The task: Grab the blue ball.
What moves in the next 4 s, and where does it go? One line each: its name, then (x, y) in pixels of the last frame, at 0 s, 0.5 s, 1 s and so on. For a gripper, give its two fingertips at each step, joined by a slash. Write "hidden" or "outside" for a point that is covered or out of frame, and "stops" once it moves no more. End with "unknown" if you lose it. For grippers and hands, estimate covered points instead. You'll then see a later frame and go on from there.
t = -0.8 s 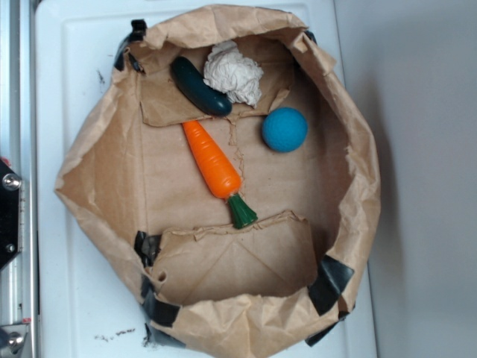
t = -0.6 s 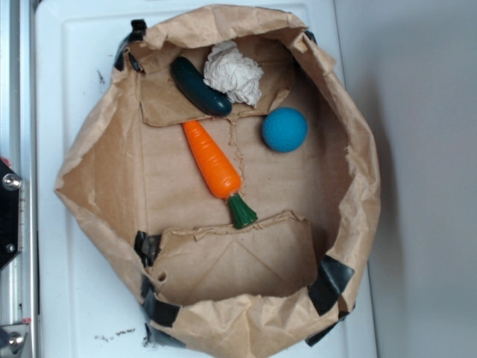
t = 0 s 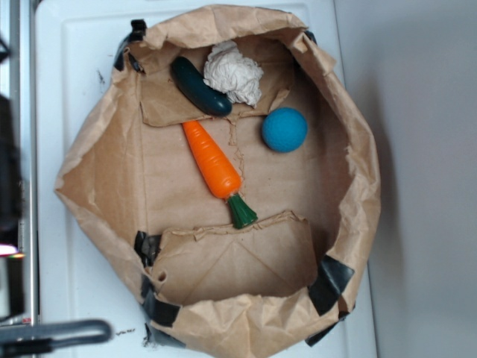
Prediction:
black robot gripper: outside (140, 203)/(140, 110) (224, 191)/(226, 98) (252, 186)/(253, 93) (252, 183)/(253, 93) (273, 174)/(278, 93) (300, 169)/(308, 93) (300, 167)/(307, 99) (295, 166)/(301, 108)

